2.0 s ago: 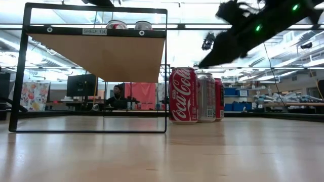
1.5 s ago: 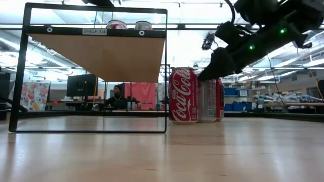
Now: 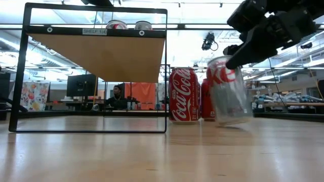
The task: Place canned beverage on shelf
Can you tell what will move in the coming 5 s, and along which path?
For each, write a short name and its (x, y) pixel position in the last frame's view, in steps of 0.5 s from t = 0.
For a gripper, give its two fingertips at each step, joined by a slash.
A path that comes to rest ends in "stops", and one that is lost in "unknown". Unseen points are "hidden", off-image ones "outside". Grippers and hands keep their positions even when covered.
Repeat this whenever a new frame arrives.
silver Diet Coke can: (229, 91) (220, 93) (214, 95) (213, 96) (213, 96) (214, 96) (217, 95) (219, 95) (217, 96) stops
robot's right gripper: (224, 66)/(212, 73) (220, 70)/(209, 74) (229, 83)/(229, 72) (225, 70)/(228, 72) (205, 62)/(212, 68) (203, 85)/(205, 87) (213, 75)/(201, 76) (221, 84)/(209, 81) (233, 91)/(229, 81) (224, 92)/(229, 91) (210, 110)/(220, 107)

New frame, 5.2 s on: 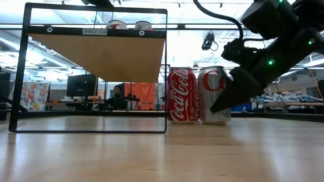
silver Diet Coke can: (215, 95) (213, 80) (196, 37) (159, 30) (143, 38) (142, 43) stops
robot's left gripper: (111, 9)/outside (110, 10)/outside (84, 29)/(70, 19) (92, 29)/(89, 29) (84, 38)/(81, 35) (86, 32)/(84, 26) (86, 32)/(83, 26) (86, 32)/(84, 26) (82, 33)/(86, 32) (85, 35)/(94, 37) (100, 41)/(107, 42)
robot's right gripper: (211, 109)/(218, 106) (212, 98)/(213, 93) (197, 43)/(199, 48) (154, 36)/(157, 41) (139, 49)/(143, 54) (140, 52)/(145, 55) (141, 45)/(147, 50) (147, 38)/(153, 43) (161, 34)/(167, 37) (169, 40)/(175, 36) (173, 53)/(179, 48)

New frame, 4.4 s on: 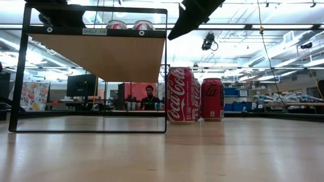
red Coke Zero can with black lettering: (213, 100) (213, 100) (213, 100) (213, 100) (213, 100) (213, 100) (213, 100) (213, 100) (213, 100) (208, 99) (219, 94)
robot's left gripper: (82, 34)/(92, 36) (99, 39)/(106, 40) (104, 46)/(110, 47) (95, 47)/(100, 48) (92, 41)/(88, 30) (87, 38)/(81, 25) (85, 40)/(80, 27) (86, 40)/(81, 28) stops
robot's right gripper: (169, 39)/(175, 36) (173, 52)/(179, 47) (175, 53)/(181, 48) (186, 55)/(189, 55) (188, 65)/(192, 65) (194, 77)/(200, 79) (213, 79)/(219, 77) (221, 87)/(229, 84) (205, 93)/(215, 93) (203, 94)/(207, 95) (221, 86)/(208, 91)

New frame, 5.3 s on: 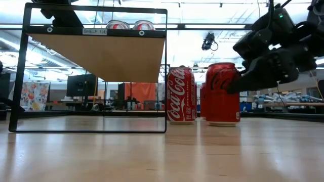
red Coke Zero can with black lettering: (223, 95) (218, 96) (215, 97) (214, 97) (213, 97) (218, 97) (221, 96) (223, 95) (219, 95) (211, 96) (209, 96)
robot's right gripper: (224, 90)/(211, 93) (231, 101)/(226, 92) (233, 88)/(233, 88) (215, 80)/(220, 83) (210, 88)/(216, 87) (219, 89)/(218, 89) (227, 78)/(213, 84) (233, 98)/(218, 101) (229, 99)/(226, 94) (226, 92)/(228, 90) (204, 84)/(215, 85)

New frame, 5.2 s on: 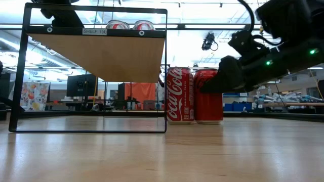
red Coke Zero can with black lettering: (208, 97) (221, 93) (226, 93) (219, 95) (210, 96) (208, 95) (207, 94) (203, 72) (182, 17) (134, 12) (127, 19)
red Coca-Cola can with white lettering: (179, 96) (179, 96) (179, 96) (179, 96) (179, 96) (178, 96) (176, 96) (175, 96) stops
robot's left gripper: (86, 40)/(82, 29) (86, 40)/(82, 29) (86, 40)/(82, 29) (86, 40)/(82, 29) (86, 40)/(82, 29) (86, 40)/(83, 28) (86, 40)/(82, 29) (86, 17)/outside (83, 30)/(72, 14) (82, 26)/(70, 7) (84, 26)/(72, 7)
robot's right gripper: (200, 91)/(213, 92) (209, 97)/(214, 96) (231, 89)/(217, 92) (230, 112)/(219, 105) (224, 106)/(224, 102) (211, 85)/(212, 84) (203, 105)/(208, 104) (201, 73)/(204, 76) (178, 18)/(179, 29) (127, 23)/(134, 33) (126, 12)/(134, 23)

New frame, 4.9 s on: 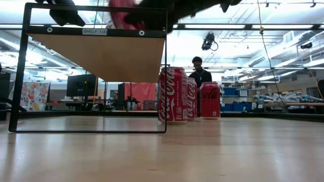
red Coke Zero can with black lettering: (128, 17) (123, 33) (123, 37) (123, 36) (124, 34) hidden hidden hidden hidden hidden hidden
robot's left gripper: (83, 25)/(72, 6) (86, 26)/(74, 9) (87, 40)/(77, 28) (84, 45)/(75, 35) (84, 36)/(77, 26) outside outside outside outside outside outside
robot's right gripper: (125, 18)/(133, 29) (131, 12)/(139, 21) (131, 33)/(138, 40) (126, 40)/(134, 47) (131, 14)/(139, 22) outside outside outside outside outside (145, 5)/(157, 8)

